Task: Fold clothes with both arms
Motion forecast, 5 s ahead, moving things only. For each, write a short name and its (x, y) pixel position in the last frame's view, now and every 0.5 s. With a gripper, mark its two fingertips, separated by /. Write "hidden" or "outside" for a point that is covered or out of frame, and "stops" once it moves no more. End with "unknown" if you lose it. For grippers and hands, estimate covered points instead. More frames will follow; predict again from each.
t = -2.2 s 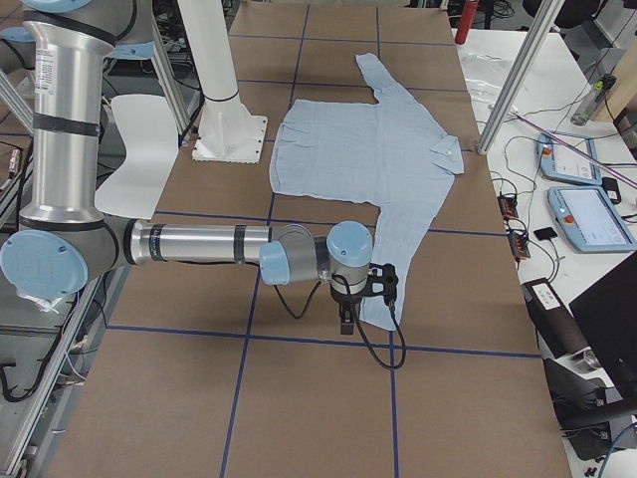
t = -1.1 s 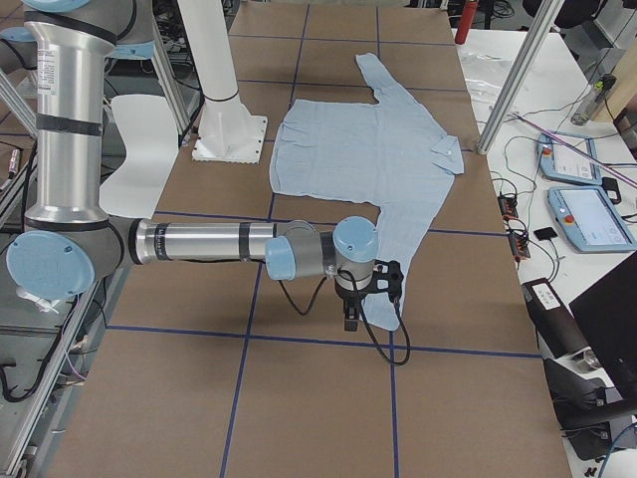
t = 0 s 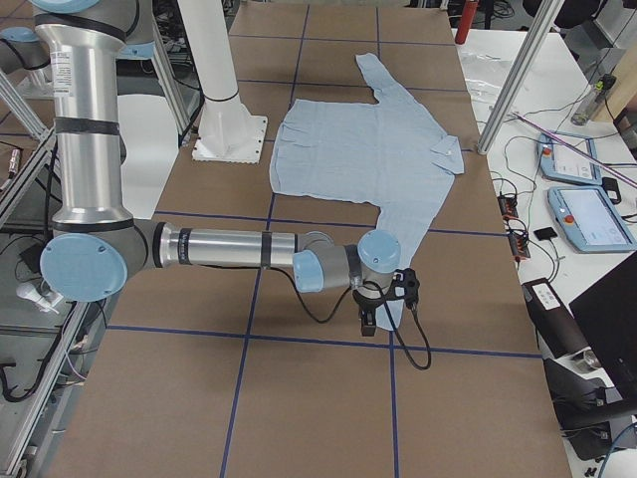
light blue shirt: (372, 167) (372, 167) (372, 167) (372, 167) (372, 167) (372, 167) (372, 166) (372, 163) (371, 160) (370, 155) (369, 152)
robot's right gripper: (371, 299)/(373, 331) (391, 303)/(395, 332) (393, 305)/(399, 330) (394, 311)/(399, 334) (391, 318)/(395, 338) (392, 328)/(392, 328) (397, 300)/(397, 300) (392, 251)/(392, 251) (389, 184)/(389, 185) (405, 135)/(405, 135) (403, 113)/(403, 113)

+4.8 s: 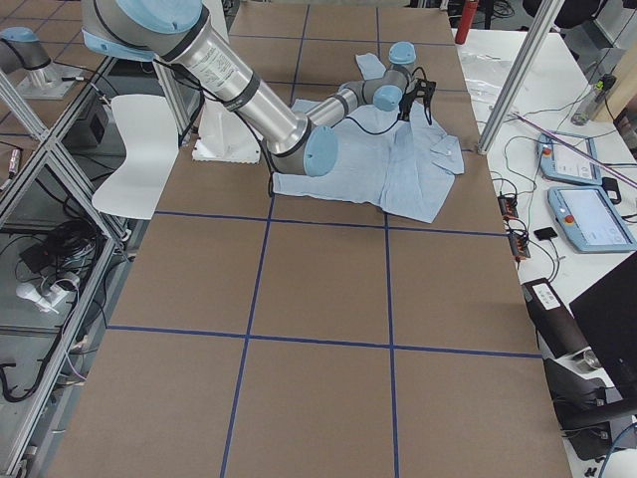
robot's left gripper: outside outside outside (371, 11)/(370, 18) (374, 37)/(374, 42) (370, 49)/(370, 53) (370, 52)/(370, 56) (369, 54)/(369, 58) (369, 57)/(369, 58) (379, 61)/(379, 61) (385, 98)/(385, 98)
robot's right gripper: (406, 119)/(406, 119) (401, 109)/(401, 109) (399, 108)/(398, 109) (401, 90)/(394, 105) (395, 101)/(385, 121) (391, 131)/(381, 152) (389, 137)/(380, 158) (389, 139)/(379, 160) (388, 140)/(379, 161) (388, 143)/(379, 164) (392, 167)/(385, 189)

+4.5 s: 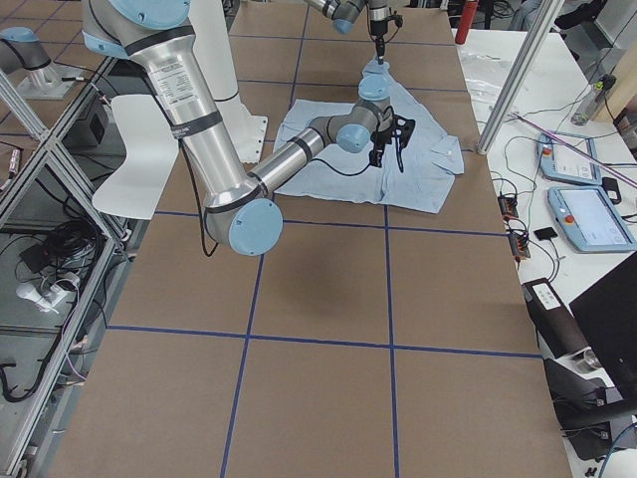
robot's left gripper: (379, 62)/(379, 62) (385, 99)/(386, 99) (397, 122)/(397, 122) (395, 139)/(395, 139) (390, 145)/(390, 145) (383, 136)/(391, 139) (365, 112)/(371, 115) (370, 97)/(371, 102) stops
robot's right gripper: (388, 144)/(379, 165) (392, 169)/(386, 191) (393, 204)/(390, 228) (392, 213)/(389, 237) (391, 217)/(389, 242) (385, 212)/(381, 237) (353, 191)/(343, 214) (308, 175)/(296, 193) (287, 178)/(277, 193) (280, 186)/(273, 197) (281, 187)/(275, 196)

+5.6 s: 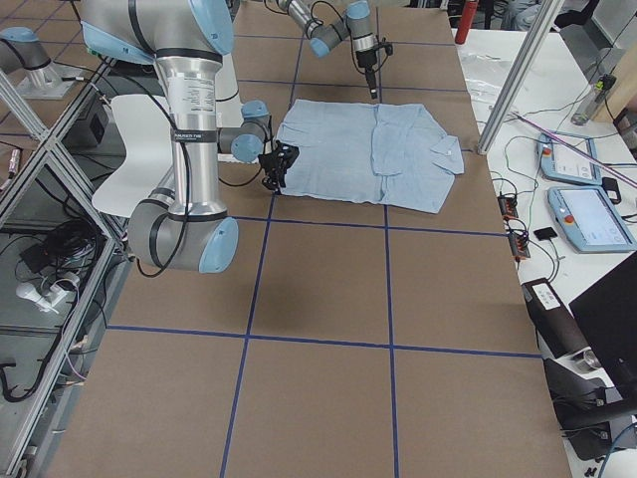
robot's left gripper: (373, 94)/(374, 100) (373, 94)/(374, 100) (358, 91)/(362, 96) (317, 85)/(321, 92) (297, 93)/(301, 101) (294, 97)/(298, 105) (296, 99)/(299, 106) (299, 102)/(300, 102) (296, 93)/(296, 93) (283, 81)/(283, 81) (302, 72)/(302, 72)
robot's right gripper: (283, 188)/(279, 195) (282, 189)/(282, 189) (284, 187)/(284, 187) (285, 188)/(285, 188) (286, 186)/(286, 186) (286, 186)/(286, 186) (286, 186)/(286, 186) (286, 186)/(286, 186) (284, 183)/(284, 183) (277, 176)/(277, 176) (298, 157)/(298, 157)

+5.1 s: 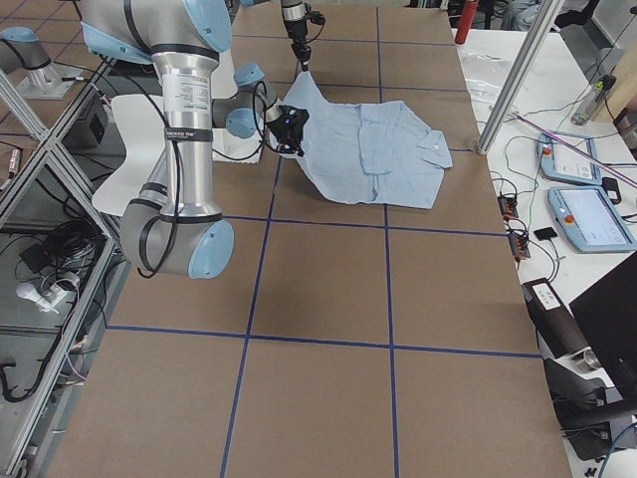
light blue shirt: (365, 148) (375, 151) (384, 153) (390, 154) (392, 154) stops
robot's left gripper: (307, 72)/(307, 72) (330, 62)/(330, 62) (358, 69)/(358, 69) (386, 80)/(386, 80) (401, 91)/(401, 91) (405, 99)/(405, 99) (409, 97)/(409, 97) (411, 96)/(411, 96) (412, 97)/(412, 97) (409, 95)/(415, 97) (410, 91)/(416, 93)
robot's right gripper: (303, 156)/(303, 156) (332, 153)/(332, 153) (361, 158)/(361, 158) (391, 168)/(391, 168) (410, 174)/(410, 174) (418, 183)/(417, 183) (425, 186)/(425, 186) (425, 191)/(425, 191) (425, 190)/(425, 190) (428, 183)/(421, 189) (402, 181)/(391, 194)

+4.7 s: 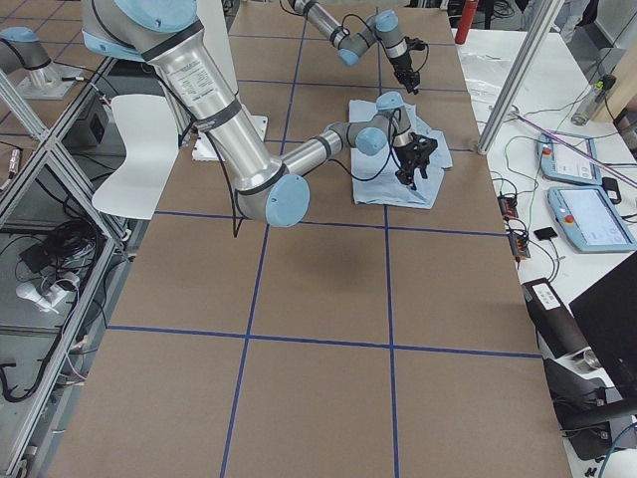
light blue shirt: (396, 155) (396, 155) (396, 155) (392, 156) (384, 158) (375, 161) (337, 169) (305, 175) stops
robot's left gripper: (410, 94)/(416, 95) (410, 90)/(416, 91) (410, 89)/(415, 90) (409, 88)/(414, 89) (408, 88)/(414, 89) (407, 85)/(413, 86) (394, 81)/(400, 81) (361, 88)/(368, 88) (325, 100)/(335, 103) (313, 115)/(322, 119) (314, 120)/(323, 125)
robot's right gripper: (426, 180)/(417, 189) (388, 183)/(377, 196) (367, 191)/(355, 203) (364, 195)/(355, 204) (357, 197)/(357, 197) (309, 183)/(309, 183) (245, 171)/(245, 171) (230, 166)/(224, 169) (289, 151)/(271, 163) (344, 160)/(328, 176) (357, 168)/(343, 184)

